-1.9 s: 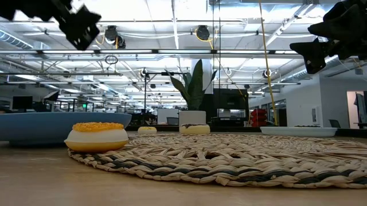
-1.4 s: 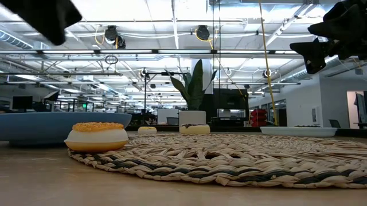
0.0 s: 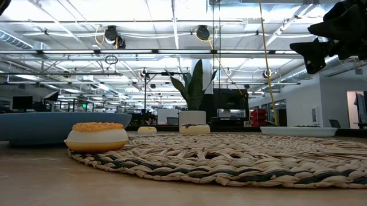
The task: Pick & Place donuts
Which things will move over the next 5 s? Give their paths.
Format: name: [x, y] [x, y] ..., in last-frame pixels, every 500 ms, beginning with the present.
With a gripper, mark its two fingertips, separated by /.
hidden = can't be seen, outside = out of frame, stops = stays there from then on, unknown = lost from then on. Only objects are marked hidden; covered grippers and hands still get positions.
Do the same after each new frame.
white donut with blue drizzle: hidden hidden hidden hidden hidden hidden hidden hidden [14, 24] [39, 14] [67, 12]
robot's left gripper: outside outside outside outside outside outside outside outside outside [46, 25]/[44, 18] [74, 14]/[75, 6]

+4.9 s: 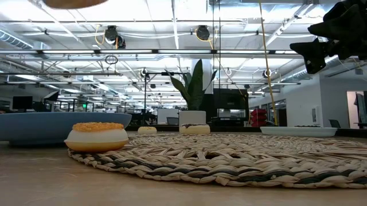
white donut with blue drizzle: [72, 0] [45, 61] [35, 93] [23, 111] [20, 113] [22, 113] [25, 106] [5, 104] [1, 113] stops
robot's left gripper: [75, 2]/outside [44, 66]/[47, 61] [30, 97]/[36, 93] [11, 114]/[18, 110] [8, 116]/[15, 112] [10, 116]/[23, 110] [12, 100]/[29, 80] [45, 70]/[56, 43] [45, 74]/[54, 47] outside [12, 90]/outside

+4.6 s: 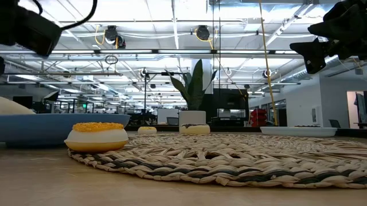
white donut with blue drizzle: [1, 114] [1, 114] [6, 113] [4, 114] [2, 116] [11, 96] [19, 76] [39, 55] [62, 33] [93, 11] [71, 49]
blue plate: [46, 130] [46, 130] [50, 130] [49, 130] [47, 130] [40, 130] [32, 130] stops
robot's left gripper: outside [5, 104]/outside [12, 115]/outside [9, 111]/outside [4, 112]/outside outside [12, 76]/[11, 75] outside [55, 5]/[55, 5] outside [64, 13]/[64, 13]
robot's right gripper: [309, 41]/[295, 56] [309, 41]/[295, 56] [309, 41]/[295, 56] [309, 41]/[295, 56] [309, 41]/[295, 56] [309, 41]/[295, 56] [309, 41]/[295, 56] [309, 41]/[295, 56] [309, 41]/[295, 56] [332, 2]/[310, 27] [328, 20]/[309, 44]

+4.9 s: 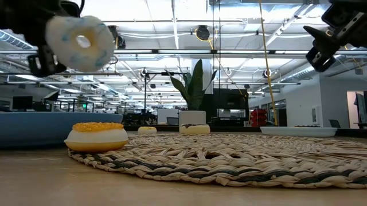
white donut with blue drizzle: [80, 43] [36, 74] [17, 103] [20, 107] [28, 112] [27, 114] [25, 116] [25, 112] [29, 111] [32, 115] [32, 115]
blue plate: [31, 130] [31, 130] [33, 130] [39, 130] [42, 130] [42, 130] [39, 130] [30, 131] stops
robot's left gripper: [76, 22]/[76, 22] [45, 48]/[45, 48] [11, 94]/[12, 93] [14, 99]/[20, 89] [2, 97]/[16, 72] [1, 114]/[17, 99] [16, 119]/[30, 106] [32, 103]/[44, 85] [63, 67]/[70, 46] [21, 92]/[36, 72] outside/[19, 103]
robot's right gripper: [329, 14]/[309, 38] [327, 49]/[309, 71] stops

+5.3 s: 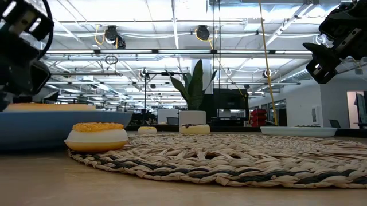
white donut with blue drizzle: [50, 114] [59, 113] [63, 113] [59, 113] [41, 112] [22, 111] [9, 112] hidden hidden hidden hidden
blue plate: [37, 131] [43, 131] [45, 131] [43, 131] [36, 131] [29, 132] [16, 134] [2, 136] stops
robot's left gripper: [6, 115]/[25, 92] [56, 53]/[63, 25] [158, 25]/[163, 6] [137, 108]/[145, 100] [91, 128]/[100, 122] [83, 119]/[93, 106] [37, 130]/[47, 122] outside/[10, 114] [13, 64]/[20, 59] outside outside

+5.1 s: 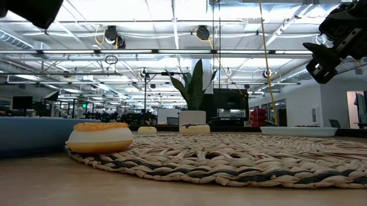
white donut with blue drizzle: hidden hidden hidden hidden hidden [4, 56] [22, 53] [22, 94] [9, 97] [3, 104] [0, 113]
robot's left gripper: outside outside outside outside outside [22, 75]/[22, 75] [43, 72]/[43, 73] [41, 105]/[40, 106] [15, 120]/[15, 120] [6, 128]/[5, 128] outside

